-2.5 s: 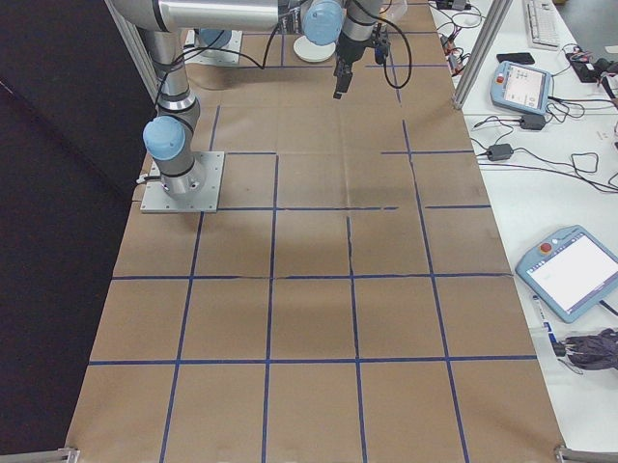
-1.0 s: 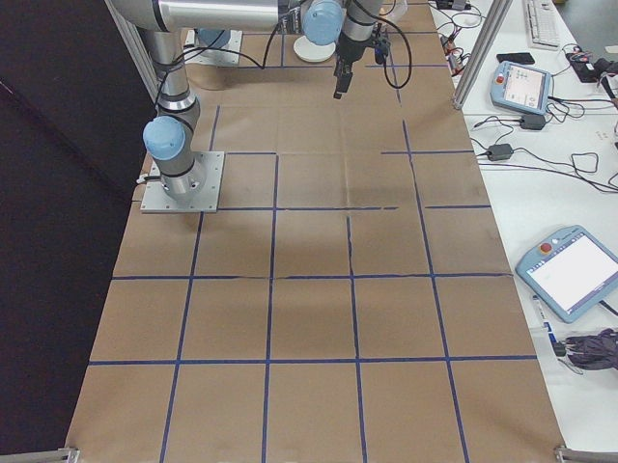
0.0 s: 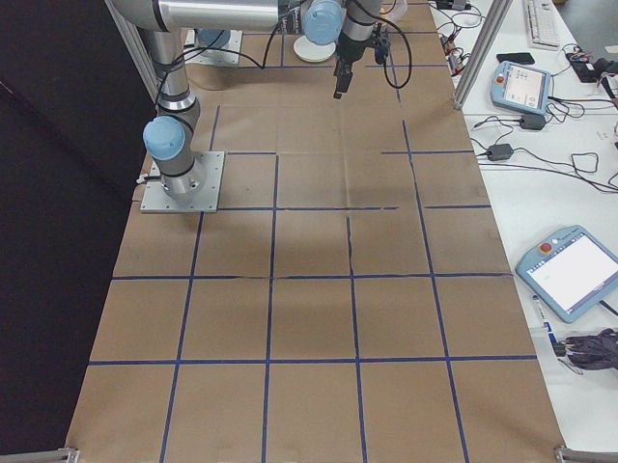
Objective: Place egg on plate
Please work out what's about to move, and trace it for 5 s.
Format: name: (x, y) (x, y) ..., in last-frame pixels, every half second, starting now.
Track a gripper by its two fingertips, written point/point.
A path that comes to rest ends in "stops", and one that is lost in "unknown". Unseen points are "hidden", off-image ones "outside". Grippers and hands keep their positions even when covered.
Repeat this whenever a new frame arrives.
brown egg: (382, 11) hidden hidden hidden hidden (319, 46) (323, 47) (329, 47) stops

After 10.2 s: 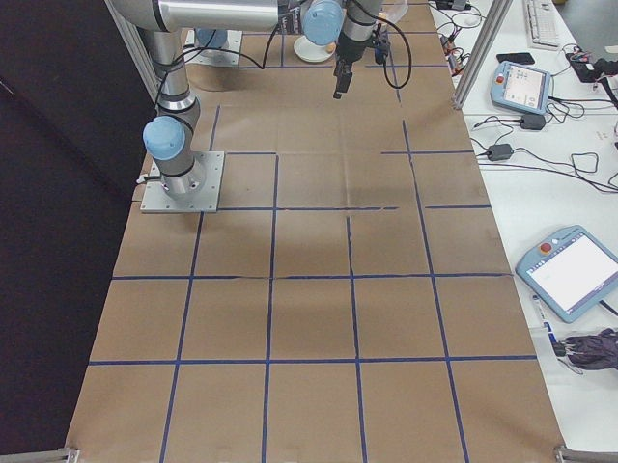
left gripper: outside outside outside (315, 45)/(322, 42) outside outside outside outside outside (386, 17)/(380, 14) (385, 17)/(379, 14)

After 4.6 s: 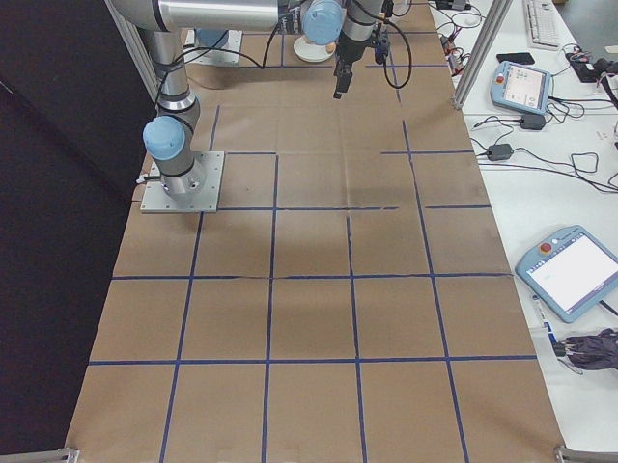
left gripper: (386, 17)/(380, 14) (385, 17)/(379, 14) (384, 17)/(378, 14) (383, 15)/(377, 12) (382, 14)/(377, 11) outside outside outside outside (315, 49)/(322, 45) outside

